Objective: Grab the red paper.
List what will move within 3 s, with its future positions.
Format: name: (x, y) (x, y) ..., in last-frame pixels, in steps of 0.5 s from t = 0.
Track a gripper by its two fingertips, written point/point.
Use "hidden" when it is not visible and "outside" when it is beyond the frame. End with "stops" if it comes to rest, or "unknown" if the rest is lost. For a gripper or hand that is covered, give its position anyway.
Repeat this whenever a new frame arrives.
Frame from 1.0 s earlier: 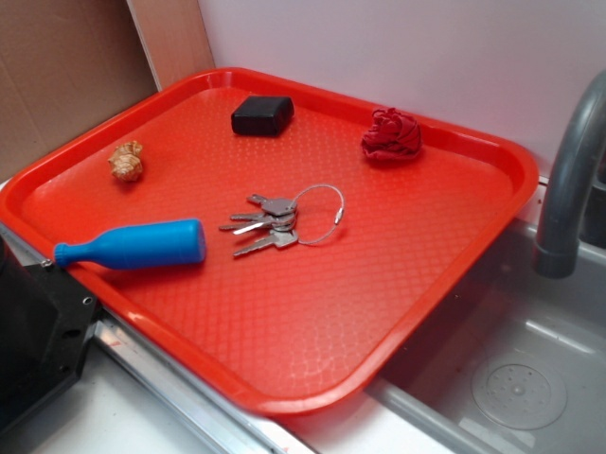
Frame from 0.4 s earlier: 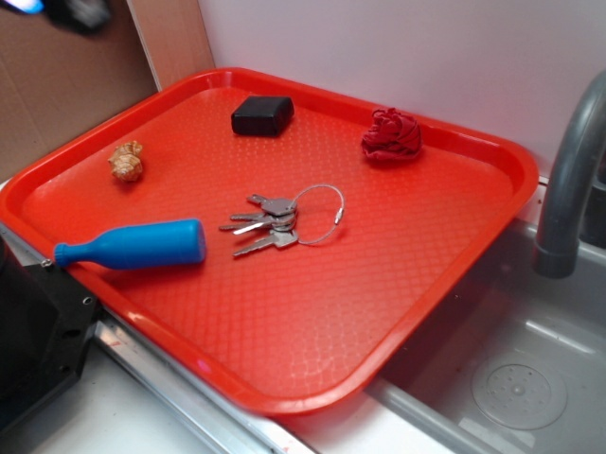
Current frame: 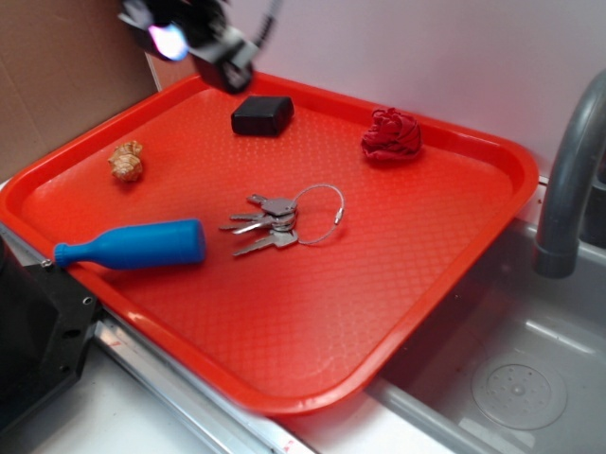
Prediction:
crumpled red paper: (391, 135) (391, 135) (391, 135) hidden hidden hidden (271, 70)
robot's right gripper: (187, 59)/(238, 84) (312, 107)/(356, 135) (372, 123)/(414, 156) (403, 137)/(444, 170) (405, 142)/(431, 161) (360, 115)/(381, 126) (189, 53)/(214, 60)

